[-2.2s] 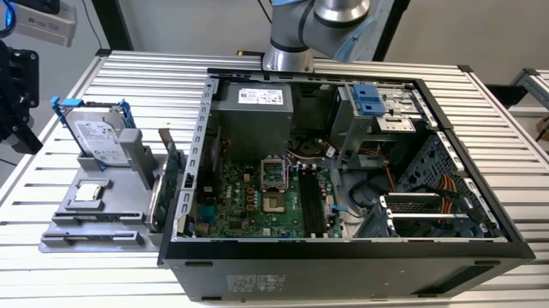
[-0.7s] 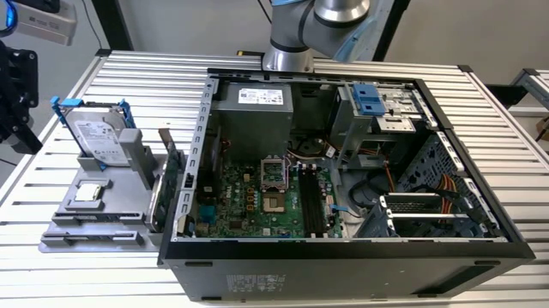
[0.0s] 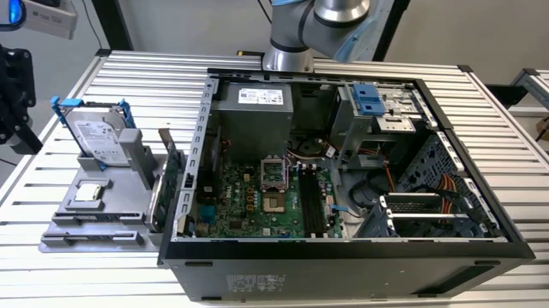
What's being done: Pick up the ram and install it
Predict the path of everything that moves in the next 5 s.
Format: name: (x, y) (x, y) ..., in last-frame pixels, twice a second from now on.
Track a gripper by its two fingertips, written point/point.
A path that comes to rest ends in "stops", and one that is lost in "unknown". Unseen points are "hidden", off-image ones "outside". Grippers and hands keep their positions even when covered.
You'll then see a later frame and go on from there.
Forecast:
gripper: (32, 148)/(32, 148) (41, 148)/(41, 148) (44, 147)/(44, 147) (44, 147)/(44, 147) (48, 133)/(33, 157) (52, 113)/(19, 170) (52, 113)/(19, 171) (53, 115)/(20, 172) (54, 116)/(21, 173) (55, 119)/(24, 175) (57, 122)/(28, 178)

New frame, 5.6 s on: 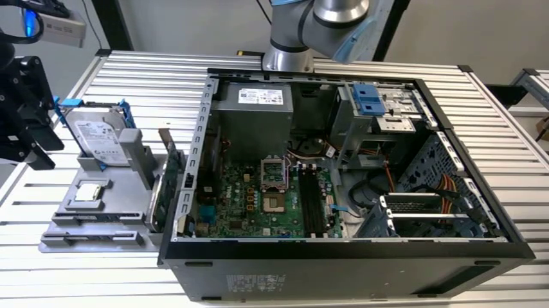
gripper: (58, 123)/(29, 180) (58, 123)/(30, 180) (59, 124)/(31, 181) (60, 127)/(33, 183) (61, 128)/(34, 184) (62, 129)/(35, 185) (63, 131)/(37, 187) (64, 133)/(38, 189) (66, 135)/(40, 191) (68, 139)/(44, 194) (70, 141)/(46, 197)

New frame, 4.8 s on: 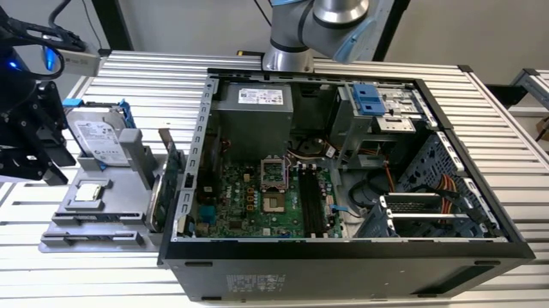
gripper: (70, 141)/(45, 196) (71, 143)/(47, 198) (72, 145)/(49, 200) (74, 147)/(51, 201) (75, 148)/(52, 203) (76, 150)/(54, 204) (77, 151)/(55, 206) (77, 152)/(56, 207) (77, 154)/(56, 208) stops

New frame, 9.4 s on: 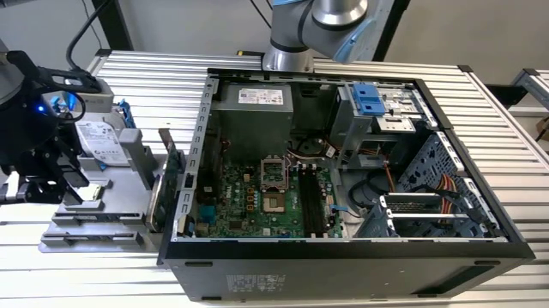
gripper: (83, 164)/(63, 217) (84, 166)/(65, 218) (86, 168)/(67, 221) (86, 169)/(67, 222) (87, 170)/(68, 222) (88, 172)/(69, 224) (89, 174)/(71, 226) stops

